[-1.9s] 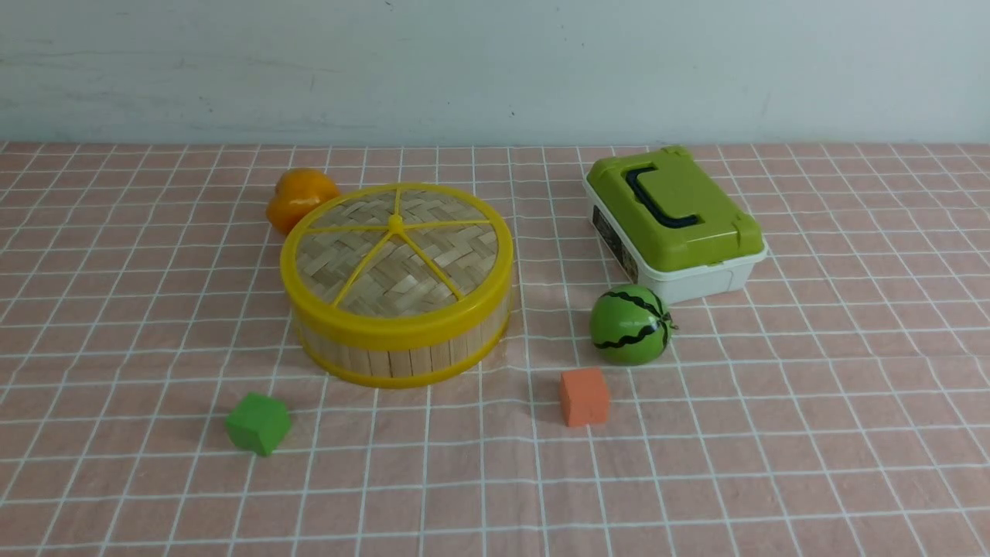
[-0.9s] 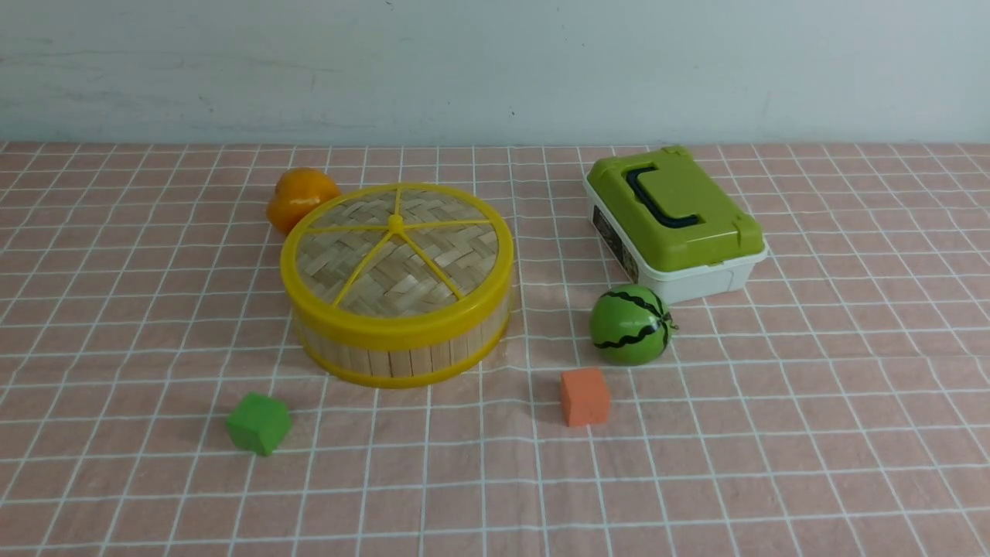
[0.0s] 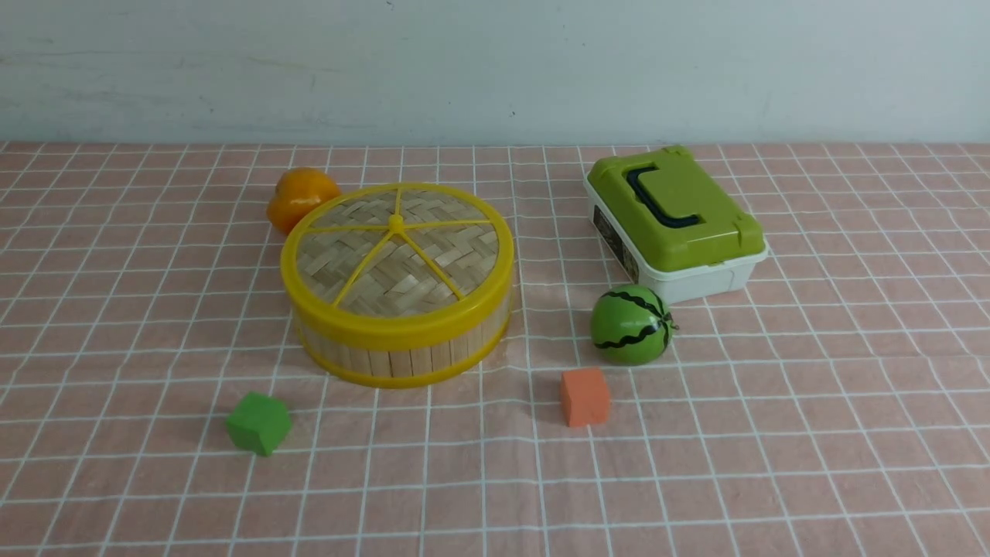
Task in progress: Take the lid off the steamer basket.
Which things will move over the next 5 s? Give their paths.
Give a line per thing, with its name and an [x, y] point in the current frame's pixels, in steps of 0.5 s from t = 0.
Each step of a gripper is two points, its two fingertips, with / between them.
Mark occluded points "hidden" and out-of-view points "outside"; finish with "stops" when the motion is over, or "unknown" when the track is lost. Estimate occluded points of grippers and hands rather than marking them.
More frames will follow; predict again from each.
yellow-rimmed woven steamer lid: [398, 261] [398, 261] [398, 261] [398, 261] [398, 261] [398, 261] [398, 261] [392, 249] [385, 234] [191, 169] [161, 210]
robot's left gripper: outside outside [188, 178]/[188, 178] [286, 153]/[286, 153] [370, 186]/[406, 193] [383, 205]/[422, 214] [378, 210]/[411, 220] [390, 229]/[402, 233] [379, 198]/[391, 201] [192, 70]/[209, 74] [103, 236]/[119, 236]

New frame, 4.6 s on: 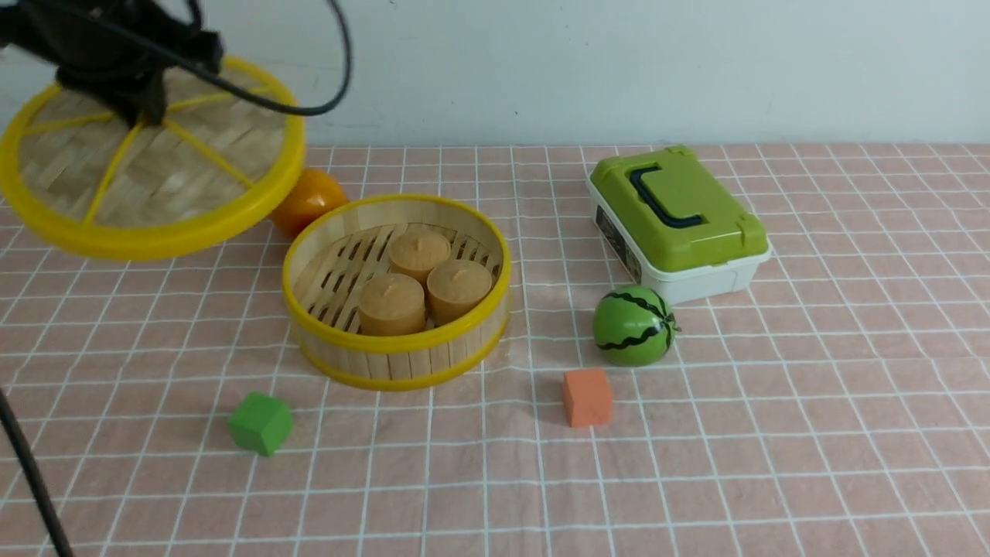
yellow-rimmed woven steamer lid: [152, 156] [163, 224] [175, 291] [203, 289] [206, 297] stops
bamboo steamer basket: [399, 292] [401, 292] [402, 291] [425, 294] stops
robot's left gripper: [137, 112]/[154, 114] [122, 229]/[137, 228] [174, 255]/[187, 256] [202, 256]/[216, 257] [175, 192]/[220, 192] [4, 1]/[4, 1] [12, 430]/[12, 430] outside outside outside outside

